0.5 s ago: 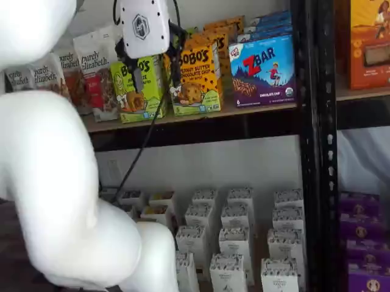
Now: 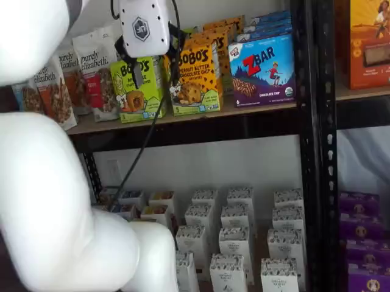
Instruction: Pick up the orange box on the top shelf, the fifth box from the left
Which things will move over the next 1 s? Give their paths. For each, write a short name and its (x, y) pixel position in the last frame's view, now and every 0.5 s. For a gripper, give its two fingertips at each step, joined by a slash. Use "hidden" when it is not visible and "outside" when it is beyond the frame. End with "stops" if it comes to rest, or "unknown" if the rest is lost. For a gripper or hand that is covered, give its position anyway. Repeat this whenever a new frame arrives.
gripper: (143, 84)/(177, 82) (149, 83)/(182, 79) (160, 85)/(190, 78)

